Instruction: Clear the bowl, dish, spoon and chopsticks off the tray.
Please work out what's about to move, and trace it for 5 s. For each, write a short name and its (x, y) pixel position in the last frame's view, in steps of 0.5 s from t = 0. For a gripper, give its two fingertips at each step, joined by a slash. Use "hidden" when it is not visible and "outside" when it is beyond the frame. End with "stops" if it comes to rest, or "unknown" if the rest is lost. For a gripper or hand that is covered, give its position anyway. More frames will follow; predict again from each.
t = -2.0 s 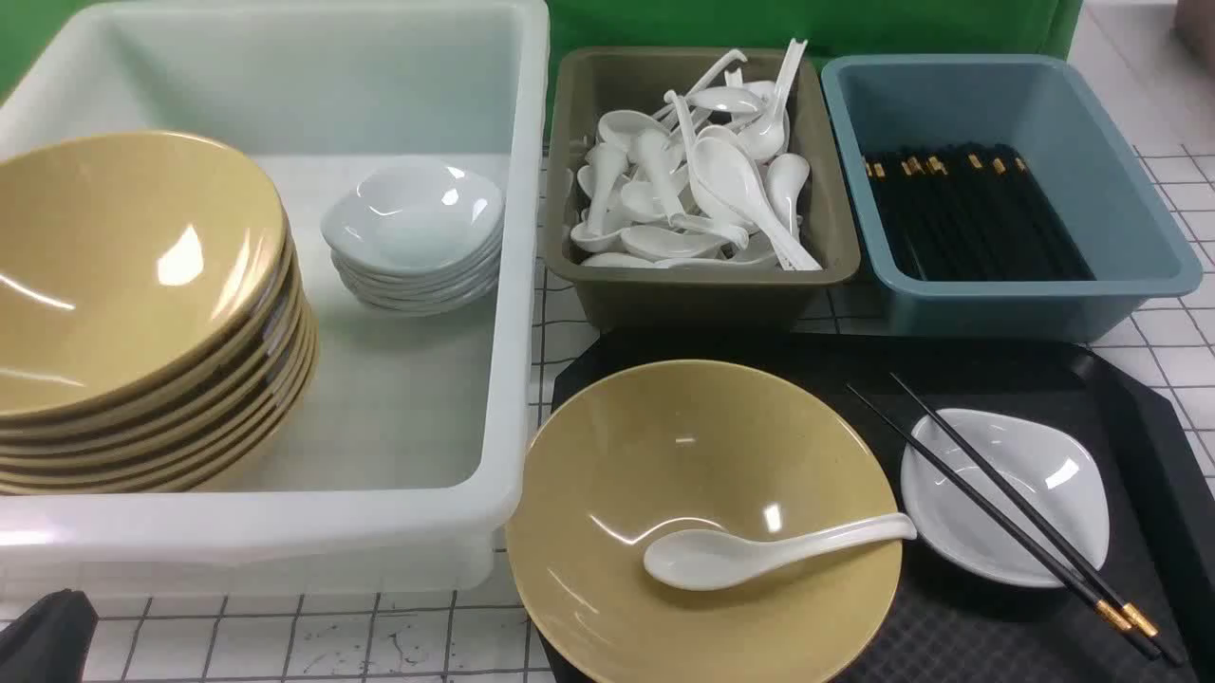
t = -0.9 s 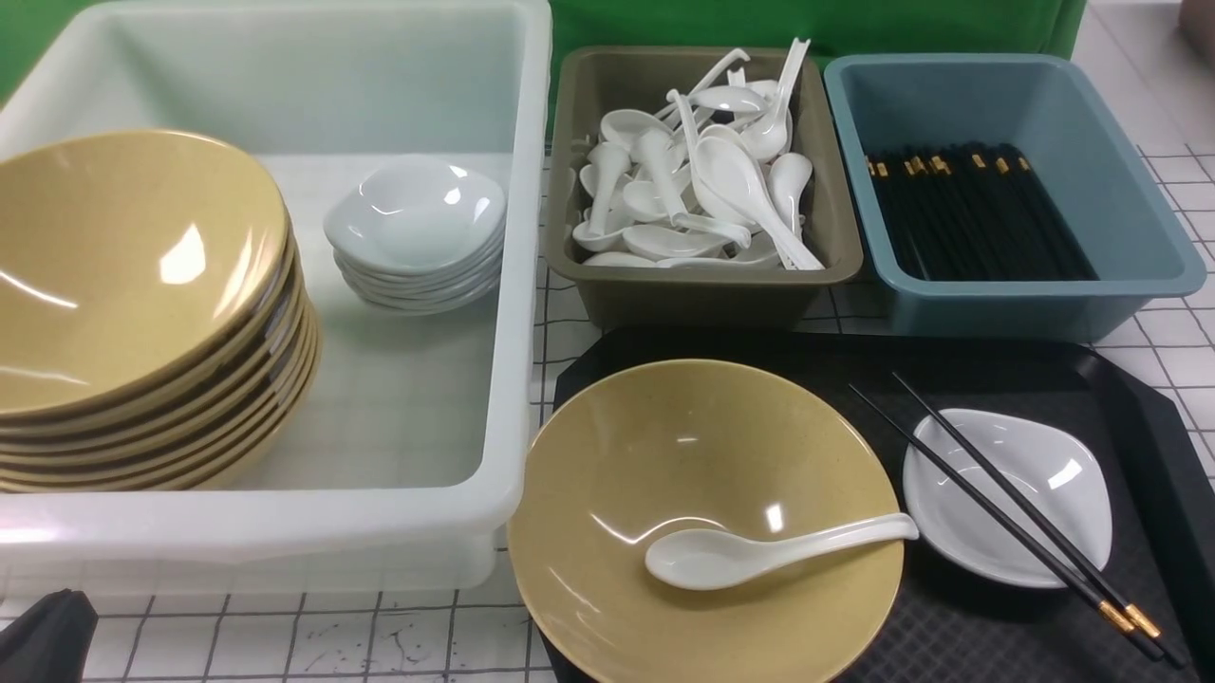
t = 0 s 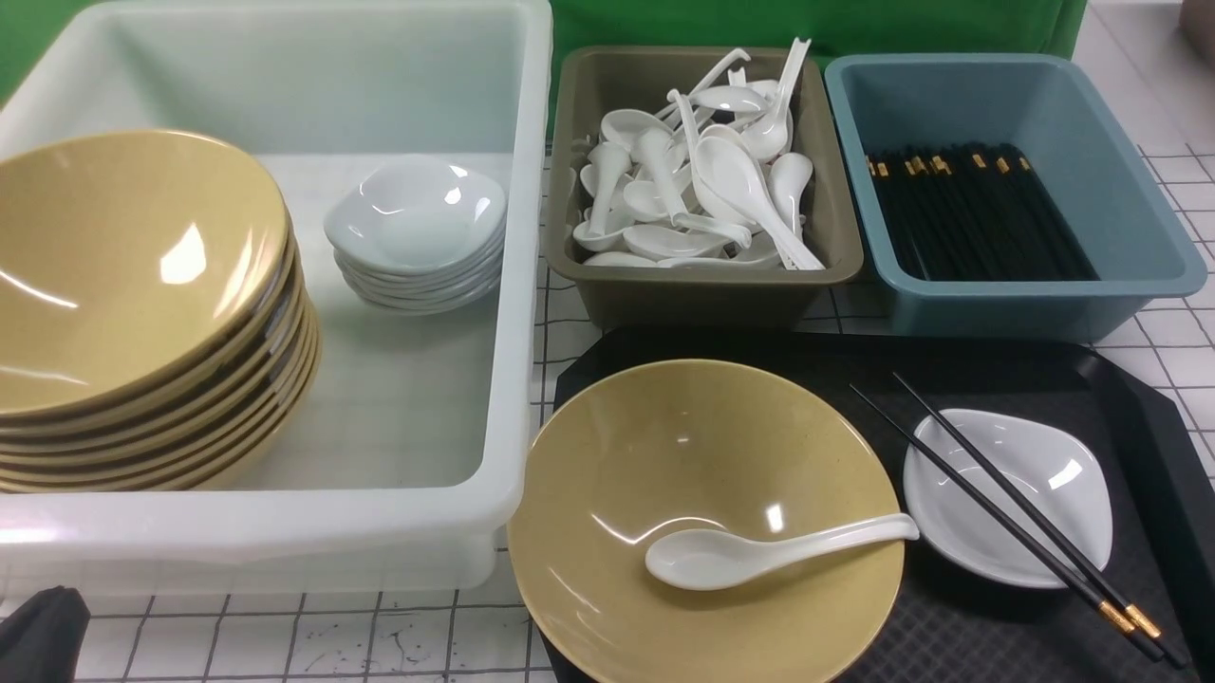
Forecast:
black chopsticks with gold bands: (1021, 520) (1021, 520) (1021, 520) (1021, 520) (1021, 520) (1021, 520) (1028, 509) (1047, 445) (1003, 336) (959, 228) (959, 228)
robot's left gripper: (67, 611)/(67, 611) (56, 536)/(56, 536) (13, 493)/(13, 493) (61, 346)/(61, 346) (439, 396)/(439, 396) (673, 454)/(673, 454) (668, 452)/(668, 452) (723, 365)/(723, 365) (752, 39)/(752, 39) (689, 117)/(689, 117) (465, 221)/(465, 221)
robot's right gripper: outside outside outside outside (1099, 491)/(1113, 478) (1023, 521)/(1077, 472) (991, 534)/(1036, 499) (1021, 402)/(1040, 389) (1018, 74)/(1041, 72) (958, 197)/(1013, 191) (919, 210)/(973, 169)

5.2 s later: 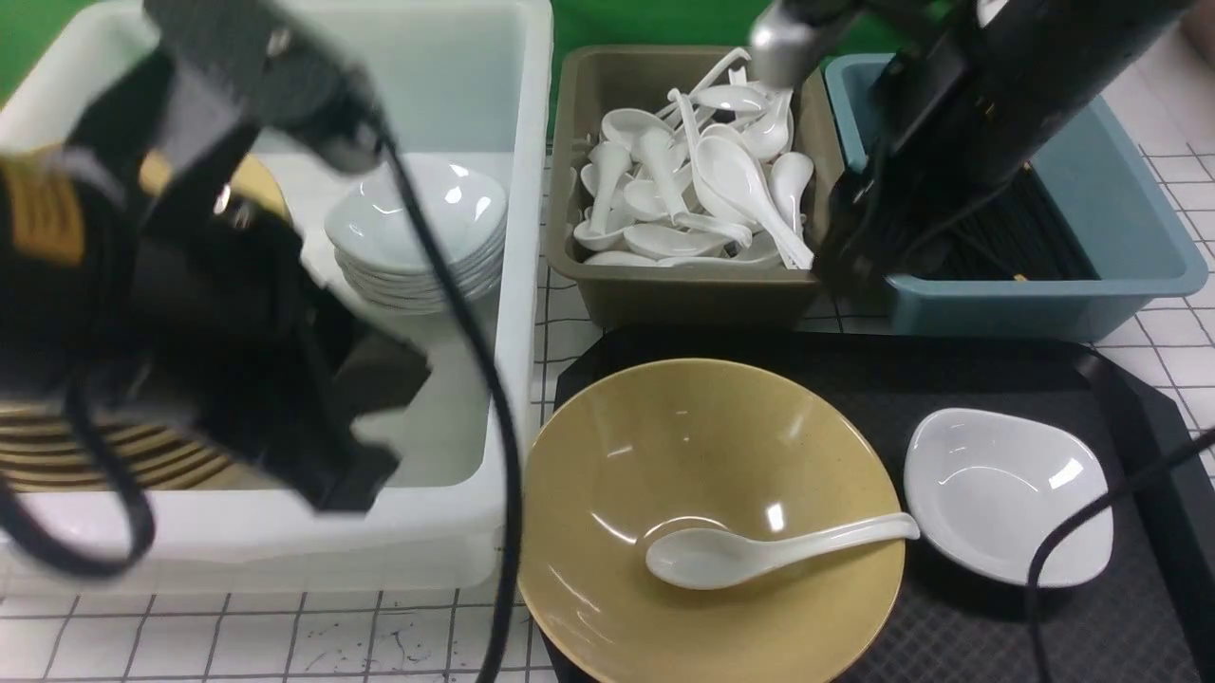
white soup spoon: (763, 552) (763, 552) (761, 543) (733, 294) (714, 80) (685, 169) (685, 169) (685, 169) (685, 169) hidden (685, 169)
large tan bowl: (706, 526) (706, 526) (706, 526) (706, 526) (706, 526) (706, 526) (706, 526) (727, 505) (663, 345) (417, 168) (158, 208)
robot's left gripper: (407, 365)/(407, 365) (359, 541)/(359, 541) (391, 482)/(391, 482) (440, 385)/(440, 385) (547, 287)/(547, 287) (557, 292)/(564, 296) (639, 352)/(673, 398) (649, 415)/(658, 426) (646, 221)/(649, 222) (14, 47)/(18, 46) outside
robot's right gripper: (827, 280)/(868, 223) (821, 571)/(799, 495) (794, 576)/(784, 538) (754, 327)/(757, 300) (726, 121)/(758, 100) (811, 104)/(851, 77) (928, 154)/(932, 150) (943, 224)/(947, 219) (881, 63)/(886, 56) (827, 34)/(832, 25) (828, 34)/(833, 24)

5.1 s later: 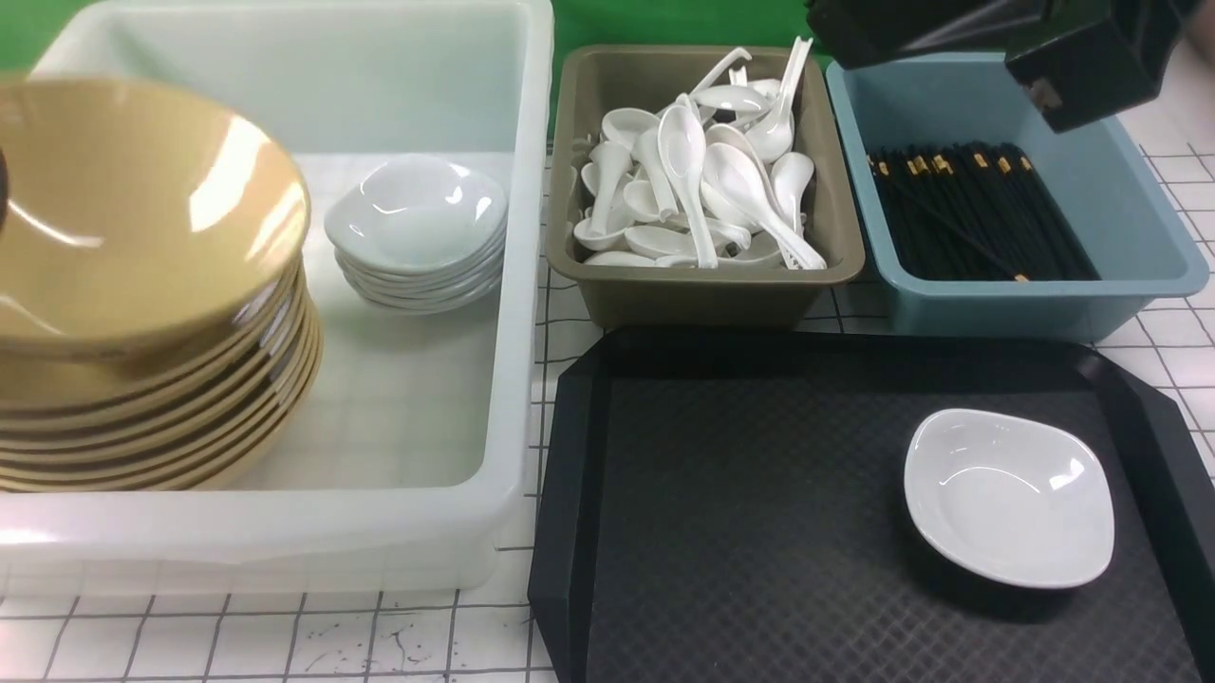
large tan bowl: (106, 216) (91, 258) stops
small white dish: (1008, 497) (1008, 497) (1008, 497) (1008, 497) (1019, 506) (995, 445) (806, 166) (508, 122) (406, 159) (417, 205) (416, 211)
robot's left gripper: outside outside (221, 158)/(322, 161) (759, 375)/(840, 418) (921, 411)/(990, 453) (966, 430)/(971, 433) outside outside (369, 140)/(382, 141) (289, 31)/(364, 41) (72, 32)/(76, 33)
robot's right gripper: (828, 34)/(833, 24) (844, 29)/(849, 19) (894, 313)/(900, 304) outside outside outside (1080, 285)/(1086, 278) (702, 279)/(706, 271) (644, 278)/(648, 270) (709, 238)/(713, 230) (939, 287)/(944, 277)

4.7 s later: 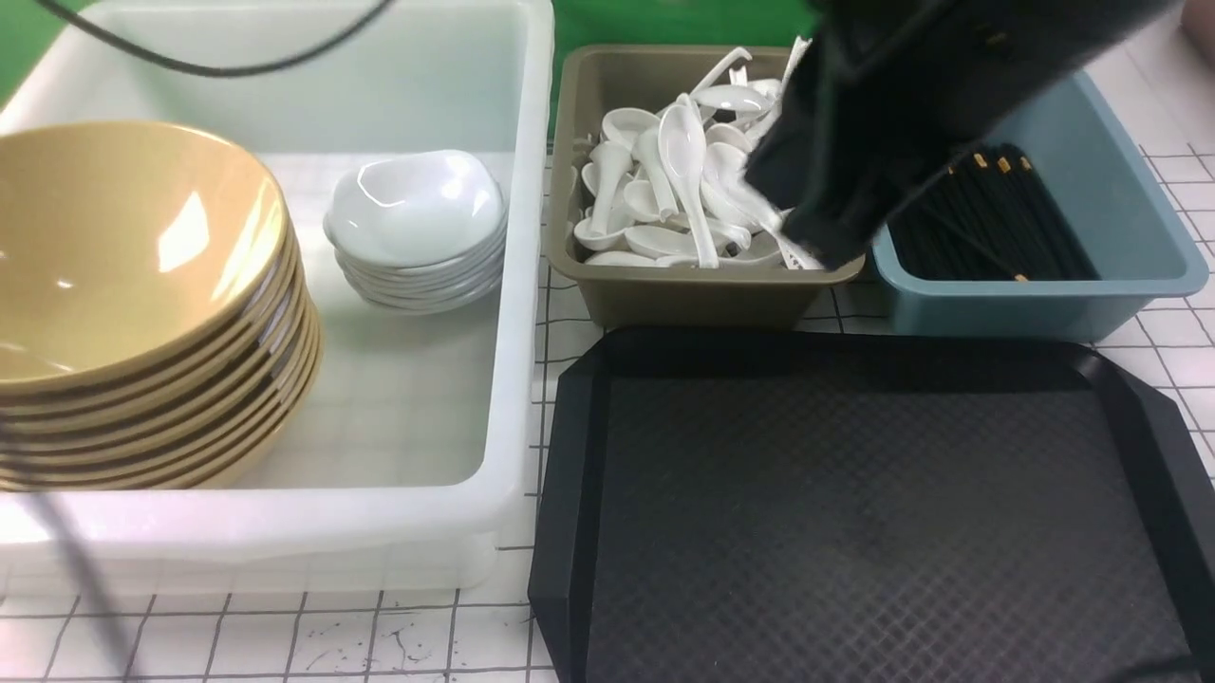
robot's left gripper: outside (31, 189)/(32, 189) outside outside outside outside outside outside outside (29, 500)/(29, 500) (88, 613)/(88, 613)
robot's right gripper: (774, 185)/(779, 177) (1016, 368)/(1022, 357) (1184, 444)/(1192, 429) outside outside outside outside outside stops

